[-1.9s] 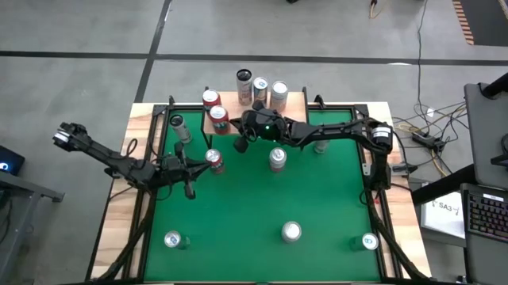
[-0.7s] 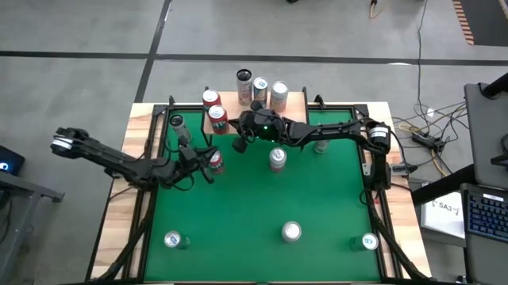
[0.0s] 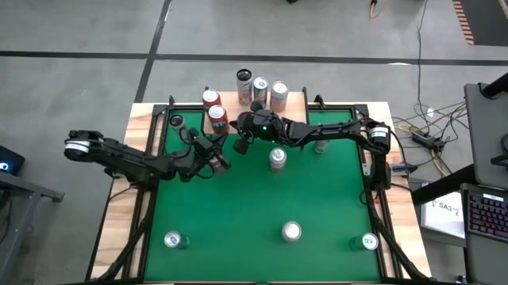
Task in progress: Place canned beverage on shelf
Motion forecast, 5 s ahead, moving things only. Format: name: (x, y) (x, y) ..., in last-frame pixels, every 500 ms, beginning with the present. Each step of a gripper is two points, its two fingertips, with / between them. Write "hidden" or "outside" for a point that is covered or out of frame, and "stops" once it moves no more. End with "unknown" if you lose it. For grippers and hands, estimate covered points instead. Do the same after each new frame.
robot's left gripper: (227, 132)/(227, 132) (223, 128)/(223, 128) (220, 133)/(220, 133) (218, 141)/(218, 141) (219, 139)/(219, 139) (217, 132)/(217, 132) (219, 127)/(219, 127) (217, 125)/(217, 125) (217, 129)/(217, 129) (217, 148)/(217, 148) (217, 139)/(217, 139)
robot's right gripper: (230, 123)/(230, 122) (232, 121)/(232, 121) (228, 119)/(228, 118) (225, 122)/(225, 121) (224, 120)/(224, 120) (224, 120)/(224, 120) (225, 120)/(225, 120) (226, 121)/(226, 120) (231, 118)/(231, 118) (245, 109)/(245, 109) (245, 112)/(245, 112)

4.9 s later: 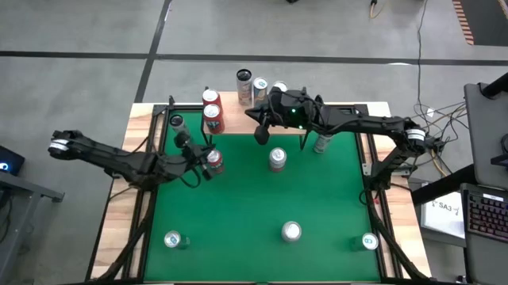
robot's left gripper: (215, 143)/(215, 143) (218, 131)/(218, 131) (213, 125)/(213, 125) (219, 130)/(219, 130) (216, 126)/(216, 126) (215, 124)/(215, 124) (217, 132)/(217, 132) (212, 173)/(212, 173) (207, 174)/(207, 174) (202, 177)/(202, 177) (197, 175)/(197, 175)
robot's right gripper: (245, 112)/(245, 111) (245, 112)/(245, 112) (245, 113)/(245, 113) (249, 120)/(249, 120) (249, 120)/(249, 120) (249, 120)/(249, 120) (242, 124)/(242, 124) (228, 129)/(228, 129) (219, 133)/(219, 132) (220, 132)/(220, 131) (206, 131)/(206, 130)

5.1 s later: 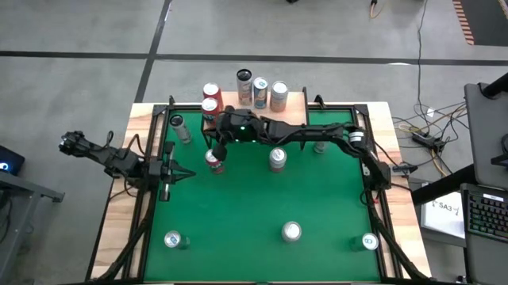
red soda can: (212, 113) (212, 113) (213, 111) (213, 110) (213, 108) (214, 105) stops
red soda can: (213, 98) (213, 98) (213, 96) (214, 95) (214, 93) (214, 91) stops
robot's left gripper: (196, 174)/(196, 174) (193, 173)/(193, 173) (192, 173)/(192, 173) (192, 173)/(192, 173) (193, 172)/(193, 172) (193, 172)/(193, 172) (192, 172)/(192, 172) (192, 172)/(192, 172) (197, 172)/(197, 172) (215, 186)/(215, 186) (226, 198)/(226, 198)
robot's right gripper: (204, 131)/(204, 131) (205, 123)/(205, 123) (207, 118)/(208, 118) (211, 123)/(211, 123) (216, 117)/(216, 117) (216, 118)/(216, 118) (217, 112)/(218, 112) (214, 121)/(215, 121) (229, 133)/(229, 133) (247, 153)/(247, 153) (269, 175)/(269, 175)

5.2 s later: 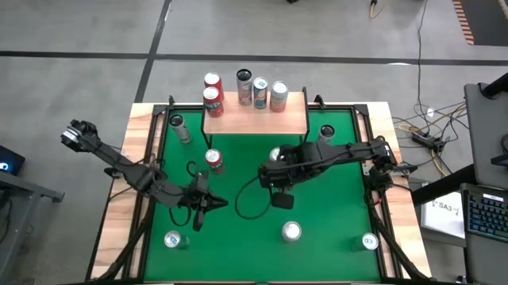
blue and silver energy drink can: (364, 242) (364, 242) (364, 242) (364, 242) (364, 242) hidden hidden hidden hidden (291, 198) (274, 204)
robot's left gripper: (228, 204)/(228, 204) (230, 213)/(230, 213) stops
robot's right gripper: (278, 181)/(278, 181) (292, 207)/(292, 207) (312, 219)/(312, 219) (347, 220)/(347, 219) (362, 226)/(363, 226) (365, 236)/(377, 229) (366, 250)/(381, 239) (360, 245)/(374, 235) (354, 233)/(364, 226) (314, 205)/(321, 194) (277, 211)/(276, 197)

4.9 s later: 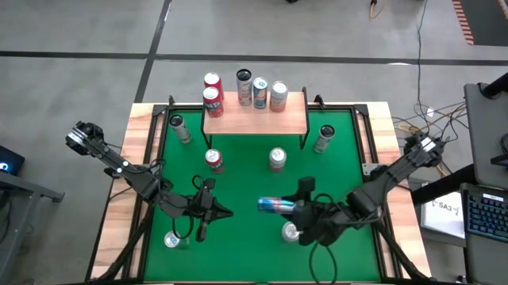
blue and silver energy drink can: (277, 206) (264, 203) (254, 205) (248, 203) (246, 195) (231, 191) (222, 187) (222, 184) (222, 181) (222, 180) (226, 174)
robot's left gripper: (233, 214)/(233, 215) (238, 204)/(237, 219) (246, 194)/(247, 213) (246, 194)/(248, 207) (242, 187)/(245, 199) (229, 182)/(232, 195) (222, 176)/(226, 190) (221, 173)/(225, 186) (222, 173)/(227, 186) (221, 172)/(227, 186) (218, 165)/(226, 183)
robot's right gripper: (281, 212)/(281, 198) (268, 210)/(266, 197) (257, 211)/(254, 199) (251, 212)/(247, 200) (246, 209)/(243, 190) (254, 198)/(255, 174) (244, 197)/(250, 174) (232, 196)/(239, 174) (217, 189)/(223, 167) (216, 183)/(221, 169) (218, 180)/(223, 165)

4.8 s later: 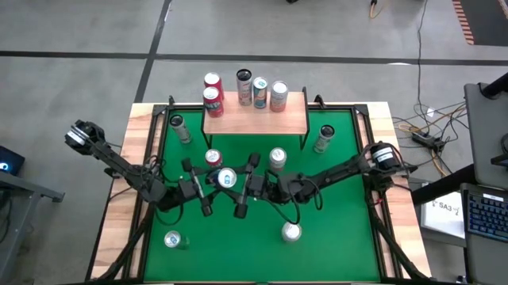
blue and silver energy drink can: (222, 178) (232, 168) (241, 157) (245, 144) (246, 137) (252, 120) (254, 120) (258, 115) (261, 111) (260, 112) (256, 115)
robot's left gripper: (220, 168)/(226, 183) (218, 165)/(227, 183) (217, 164)/(227, 182) (218, 164)/(227, 182) (218, 164)/(227, 182) (218, 164)/(227, 182) (218, 164)/(227, 182) (214, 159)/(225, 176) stops
robot's right gripper: (217, 182)/(221, 168) (223, 176)/(228, 161) (235, 161)/(240, 148) (240, 146)/(245, 134) (240, 140)/(244, 128) (245, 121)/(250, 111) (247, 120)/(252, 110) (251, 111)/(258, 103) (256, 109)/(263, 101) (251, 112)/(258, 104) (248, 115)/(255, 106)

